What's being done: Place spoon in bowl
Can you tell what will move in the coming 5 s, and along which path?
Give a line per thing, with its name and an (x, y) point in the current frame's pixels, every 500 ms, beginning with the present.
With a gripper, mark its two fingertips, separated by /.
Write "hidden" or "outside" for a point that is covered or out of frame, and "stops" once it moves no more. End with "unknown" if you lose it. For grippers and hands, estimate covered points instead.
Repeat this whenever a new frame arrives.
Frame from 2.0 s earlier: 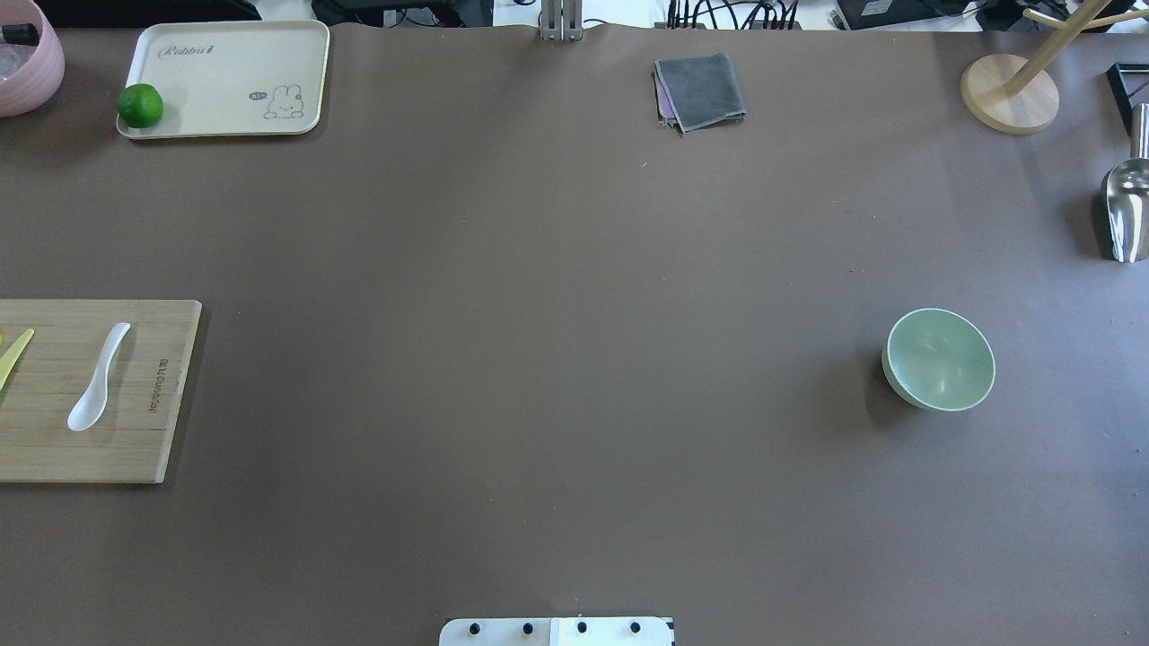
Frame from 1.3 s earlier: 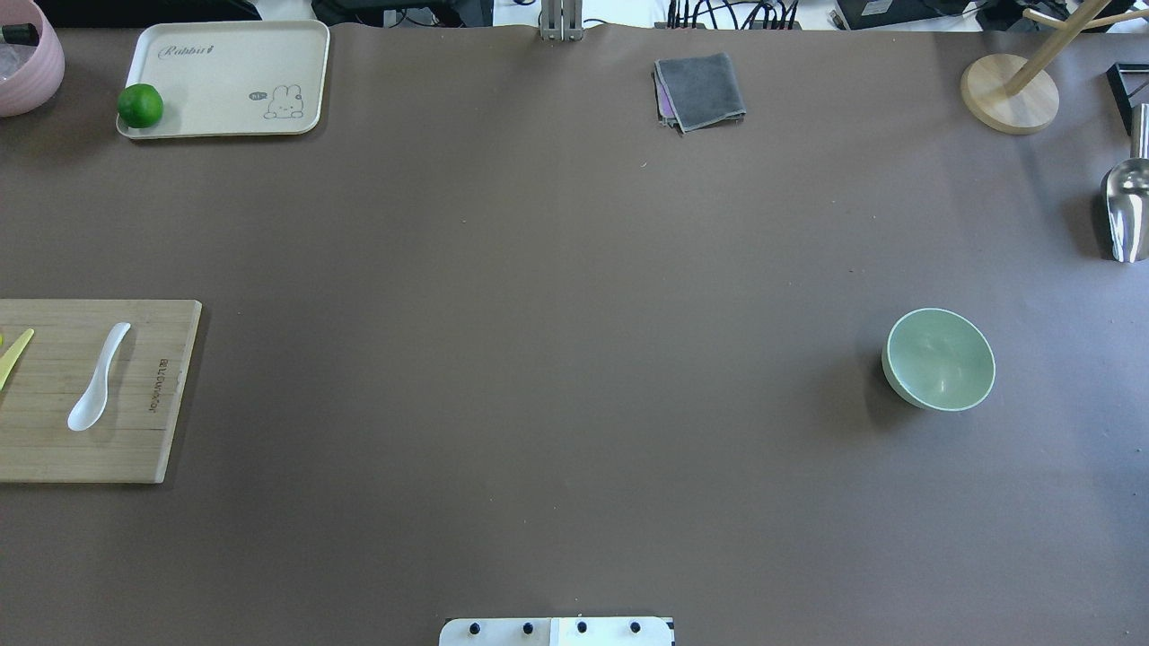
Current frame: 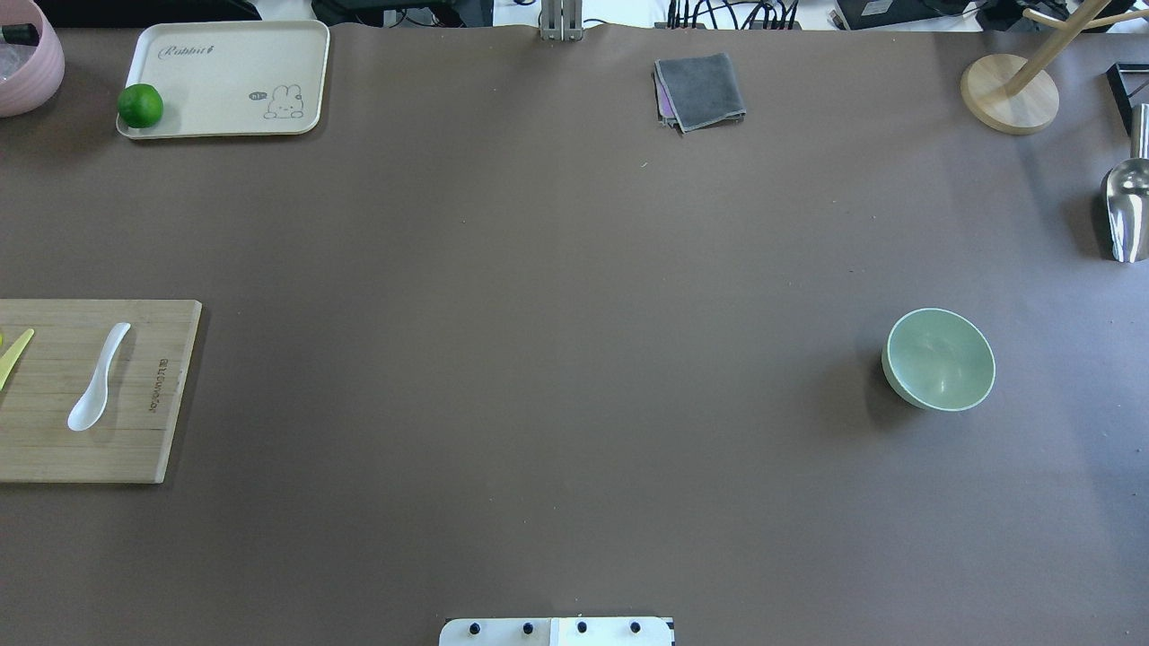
light green bowl: (939, 359) (939, 359) (939, 359) (939, 359) (939, 359) (939, 359) (911, 334) (817, 298) (701, 303) (601, 338) (547, 373)
white soup spoon: (97, 382) (97, 382) (97, 382) (97, 382) (97, 382) (97, 382) (97, 382) (97, 382) (98, 380) (126, 366) (263, 339)
robot's left gripper: outside outside outside outside/(65, 221) (61, 252)/(126, 265) (92, 290)/(151, 304) (81, 320)/(134, 332) (92, 335)/(133, 345) (109, 343)/(136, 350) (141, 333)/(153, 336) (279, 295)/(291, 296)
robot's right gripper: outside outside (1104, 274)/outside (1015, 300)/(1074, 297) (968, 324)/(1024, 320) (959, 345)/(994, 341) (949, 331)/(952, 331) (863, 291)/(866, 291) (736, 307)/(739, 308) (645, 348)/(648, 349) (588, 379)/(605, 382)

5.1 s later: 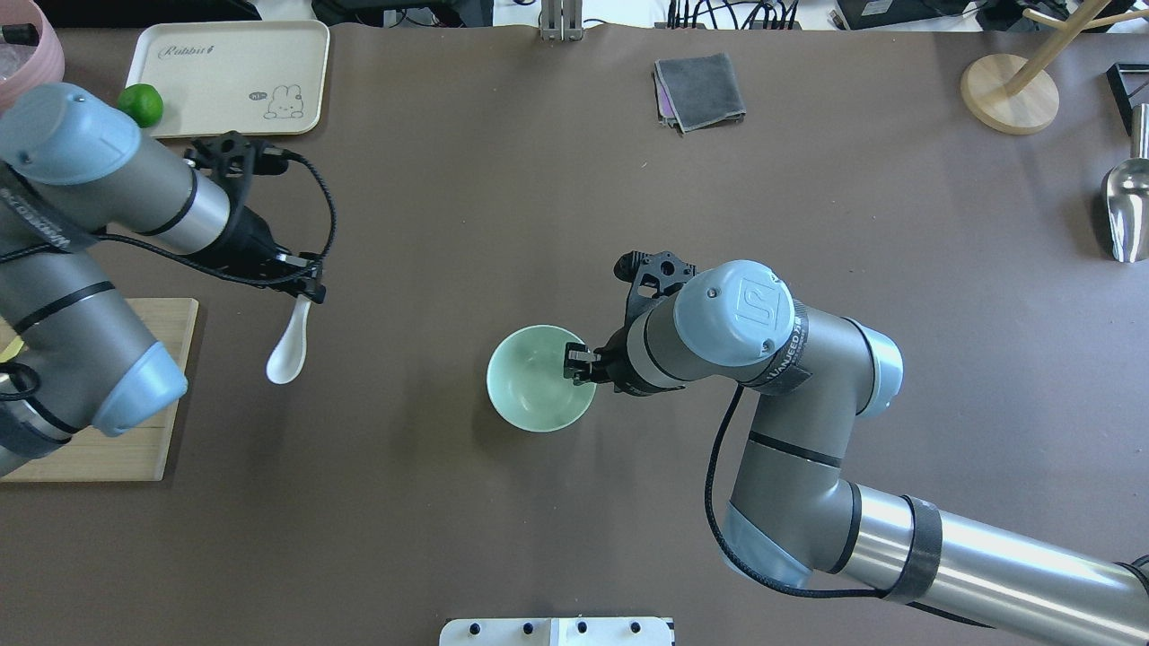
white soup spoon: (293, 334) (464, 361) (523, 366) (542, 359) stops
robot's left gripper: (311, 295)/(323, 297) (472, 318)/(485, 318) (521, 334)/(551, 332) (471, 313)/(539, 311) (296, 258)/(366, 276) (18, 231)/(85, 262) outside outside outside outside outside
robot's right gripper: (581, 376)/(611, 382) (650, 317)/(715, 334) (787, 276)/(850, 290) (889, 261)/(952, 271) (1035, 248)/(1099, 248) (1127, 232)/outside outside outside stops

